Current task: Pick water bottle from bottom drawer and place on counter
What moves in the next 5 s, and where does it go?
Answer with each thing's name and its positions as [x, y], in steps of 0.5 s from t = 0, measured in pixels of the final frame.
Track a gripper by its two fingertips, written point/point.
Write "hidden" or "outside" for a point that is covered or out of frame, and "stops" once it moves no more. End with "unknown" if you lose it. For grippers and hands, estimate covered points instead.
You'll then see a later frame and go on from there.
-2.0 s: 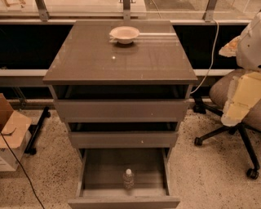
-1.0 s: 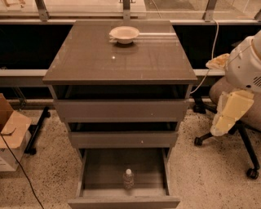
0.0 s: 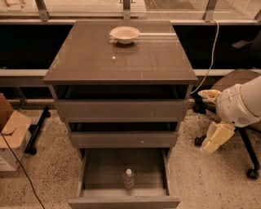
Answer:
robot gripper: [199, 93]/[203, 151] [196, 96]/[200, 153] [188, 102]/[191, 157] [174, 115]/[176, 165] [168, 125]/[165, 171] [165, 126]/[163, 172] [159, 130]/[156, 174] [153, 137]/[150, 179] [150, 144]/[146, 184] [148, 151]/[143, 187] [145, 153]/[140, 188]

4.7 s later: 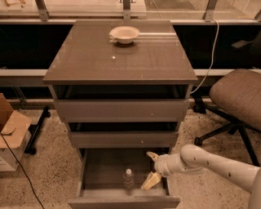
clear plastic water bottle: [128, 179] [128, 179] [128, 179] [128, 179] [129, 178] [129, 176] [130, 174] [136, 171] [144, 166] [153, 158] [160, 142]
robot gripper: [147, 153]/[142, 188] [144, 153]/[139, 188] [139, 156]/[133, 189] [135, 159]/[128, 190] [132, 161]/[126, 187] [130, 163]/[125, 181] [128, 165]/[124, 176] [135, 161]/[131, 173] [143, 155]/[138, 170] [151, 147]/[146, 164] [157, 131]/[153, 150]

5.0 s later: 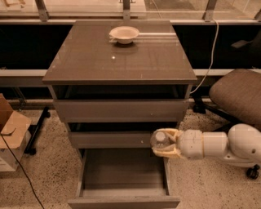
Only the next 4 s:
clear plastic water bottle: [160, 142] [162, 111] [164, 90] [164, 78] [162, 68] [160, 55] [154, 50] [147, 50] [141, 54]
robot gripper: [157, 131]/[153, 150] [159, 100]/[154, 120] [160, 79]/[156, 100] [160, 66]/[156, 88] [157, 56]/[155, 79] [155, 43]/[153, 66] [149, 39]/[148, 61] [141, 41]/[142, 62] [135, 44]/[138, 66]

